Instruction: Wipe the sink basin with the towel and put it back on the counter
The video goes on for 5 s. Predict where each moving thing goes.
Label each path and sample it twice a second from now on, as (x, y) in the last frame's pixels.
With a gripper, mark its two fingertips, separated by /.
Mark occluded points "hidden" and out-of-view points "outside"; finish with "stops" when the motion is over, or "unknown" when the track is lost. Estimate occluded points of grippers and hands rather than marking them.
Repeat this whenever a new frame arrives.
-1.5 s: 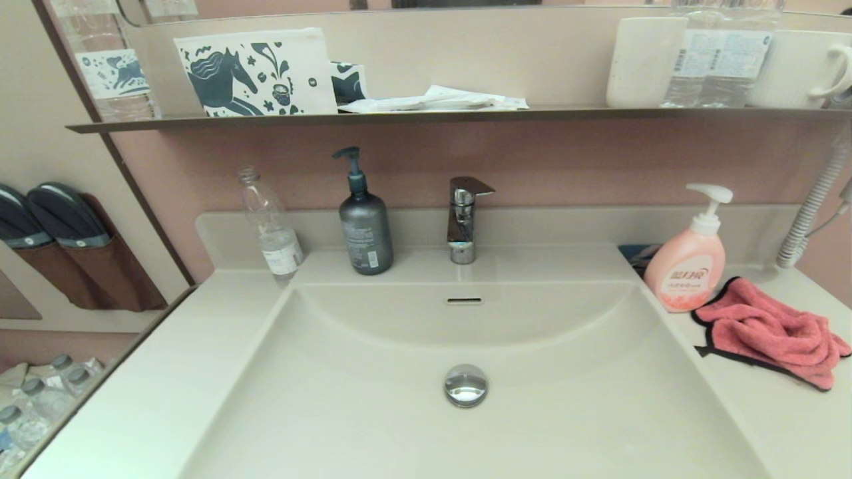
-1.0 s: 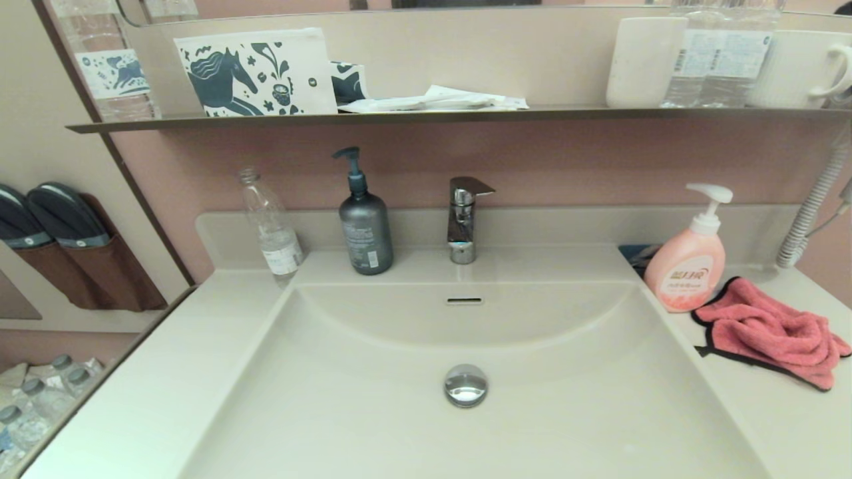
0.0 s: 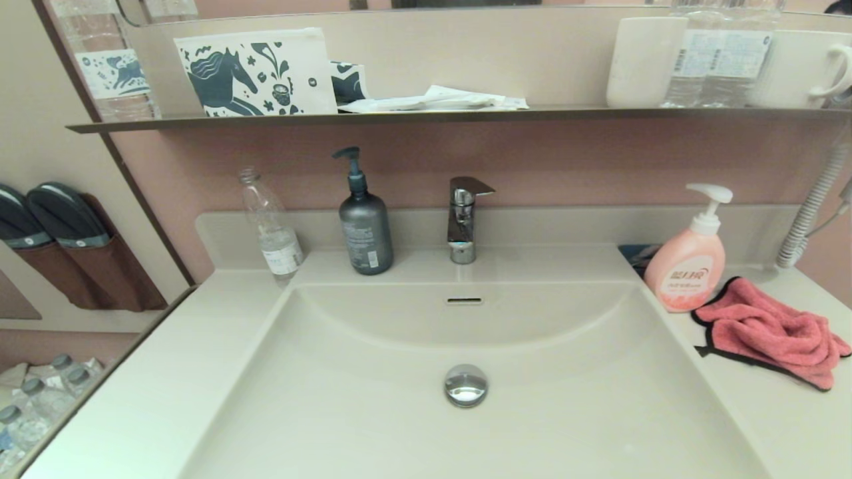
robot's left gripper: outside outside outside (49, 410)/(51, 410) (118, 286)/(119, 286) (251, 230)/(253, 230) (360, 207)/(361, 208) (446, 226)/(448, 226) (490, 216)/(491, 217) (491, 202)/(493, 203) (488, 188)/(490, 188)

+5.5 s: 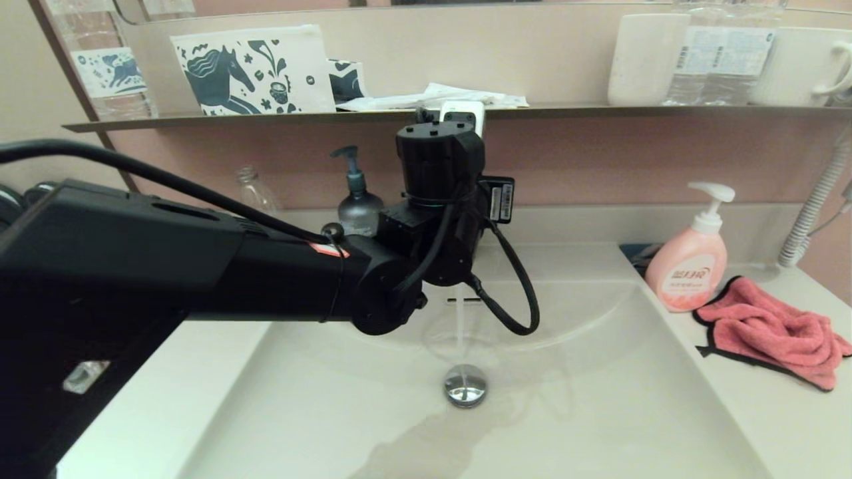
robot's left gripper: (479, 175)/(480, 175) (475, 176)/(476, 176) (473, 162)/(474, 163) (483, 148)/(484, 149) (486, 156)/(488, 156) (489, 194)/(490, 194) (489, 200)/(491, 200) (447, 236)/(448, 237) (377, 259)/(378, 260) (274, 275)/(276, 275) (131, 305)/(133, 305)

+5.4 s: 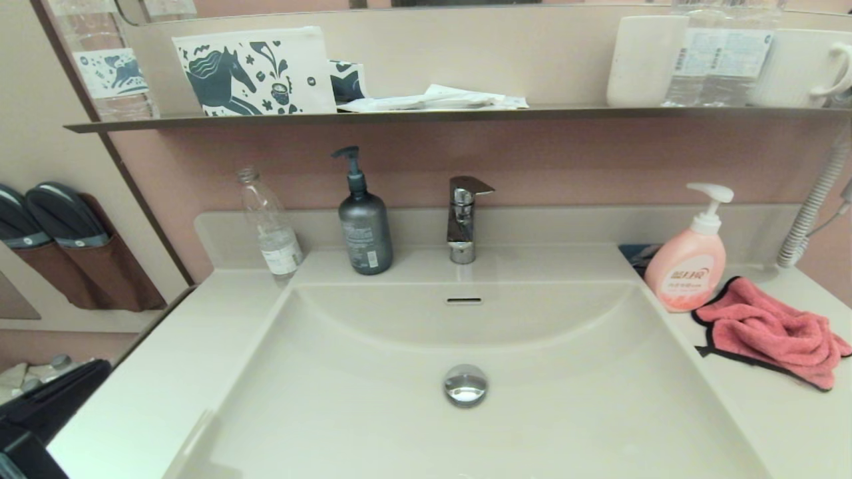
robot's left gripper: (108, 366)/(110, 366) (81, 370)/(83, 370) (50, 432)/(52, 432) outside outside outside stops

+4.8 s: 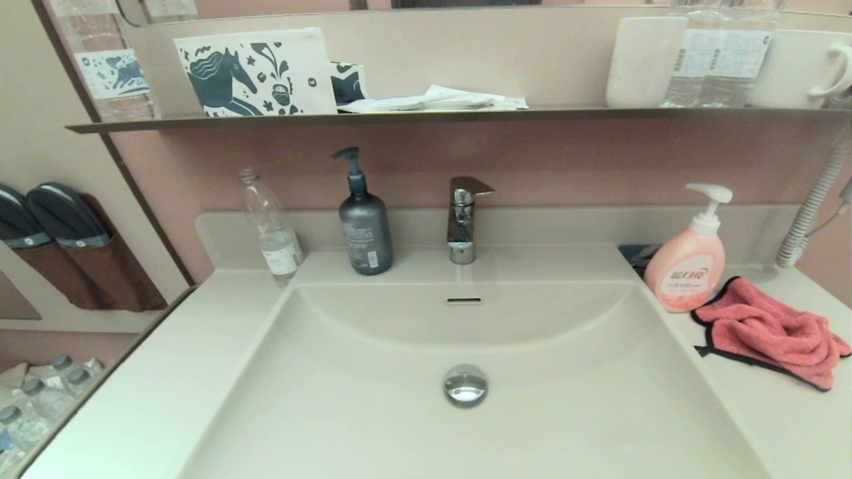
pink towel with black trim: (772, 333) (772, 333) (772, 333) (772, 333) (772, 333) (772, 333) (772, 333) (772, 333) (774, 334) (806, 335) (819, 298)
robot's right gripper: outside outside outside outside (835, 334)/outside (797, 328)/outside (775, 329)/(837, 320) (755, 332)/(809, 326) (783, 328)/(792, 327) outside outside

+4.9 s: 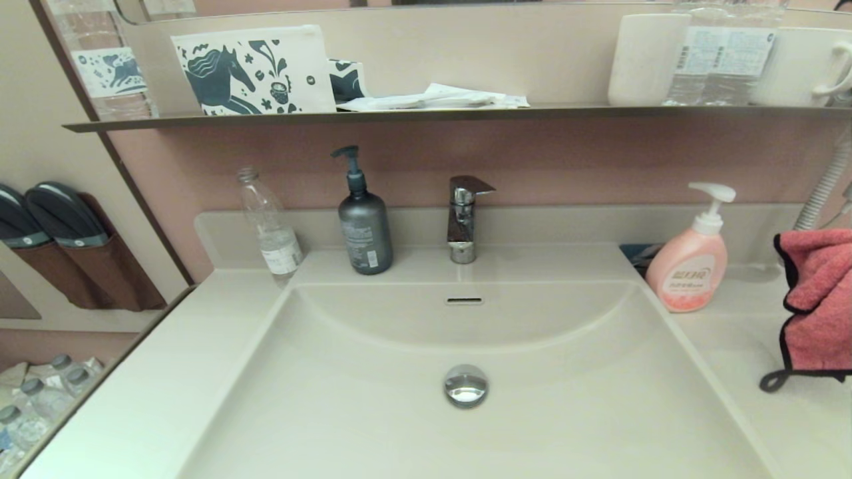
pink towel with black trim: (821, 303) (804, 263) (768, 276) (698, 354) (640, 428) (640, 443) (622, 449) (585, 450) (541, 448) (497, 446) (454, 440)
robot's right gripper: outside outside (817, 191)/(820, 192) (708, 288)/(711, 289) (651, 367)/(654, 368) (645, 396)/(647, 396) (609, 426)/(612, 427) (578, 441)/(580, 442) (532, 446)/(534, 447) (479, 440)/(481, 440) (437, 431)/(439, 431)

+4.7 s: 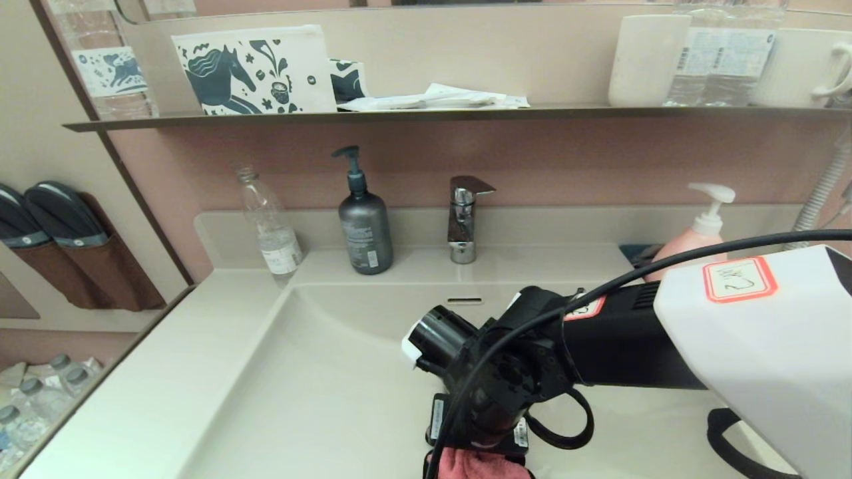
pink towel with black trim: (482, 446) (442, 437) (423, 428) (417, 411) (410, 394) (409, 379) (429, 371) (473, 372) (511, 391) (518, 412) (504, 427)
robot's right gripper: (466, 437)/(468, 437) (425, 426)/(427, 427) (399, 398)/(401, 398) (394, 373)/(396, 373) (402, 348)/(403, 348) (428, 337)/(429, 336) (463, 338)/(465, 337) (506, 344)/(508, 343) (556, 374)/(558, 374) (550, 412)/(552, 412) (518, 438)/(520, 438)

